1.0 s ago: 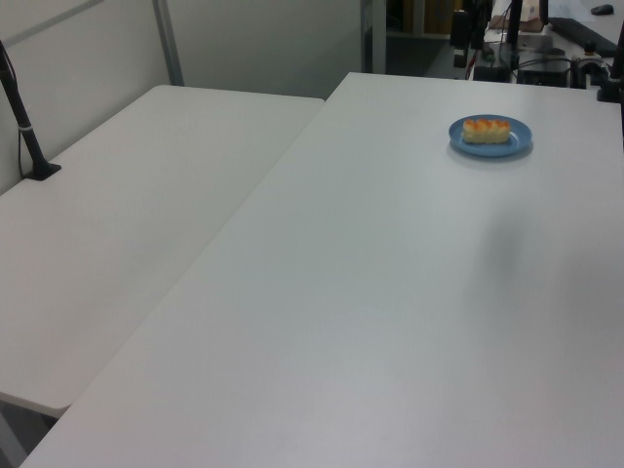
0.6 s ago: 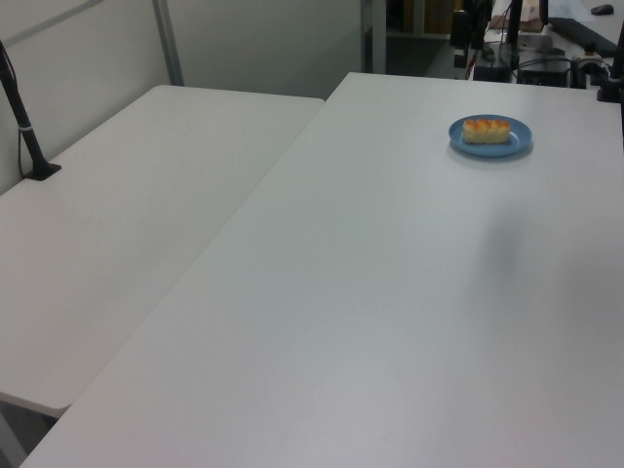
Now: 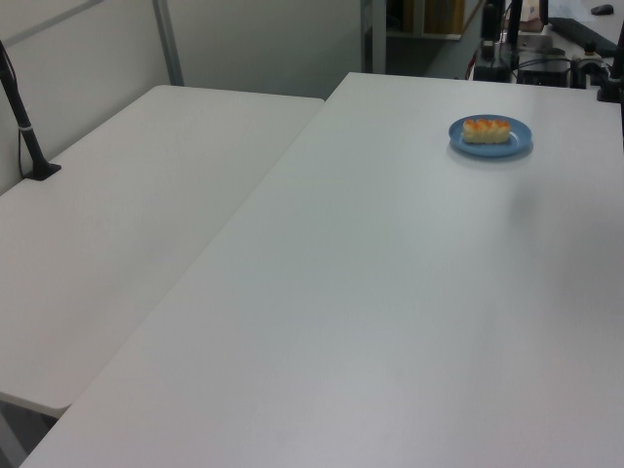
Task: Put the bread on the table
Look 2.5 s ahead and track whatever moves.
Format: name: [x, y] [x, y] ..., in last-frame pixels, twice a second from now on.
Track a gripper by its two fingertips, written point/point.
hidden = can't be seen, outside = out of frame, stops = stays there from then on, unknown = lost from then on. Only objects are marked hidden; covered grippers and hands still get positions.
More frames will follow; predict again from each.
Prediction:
toasted bread loaf: [487, 132] [487, 132] [487, 132] [486, 132] [463, 132] [444, 156]
gripper: [496, 42]/[490, 58] [493, 84]/[486, 101] [483, 116]/[478, 135] [481, 130]/[480, 137] [465, 124]/[462, 130] [439, 154]/[434, 165]

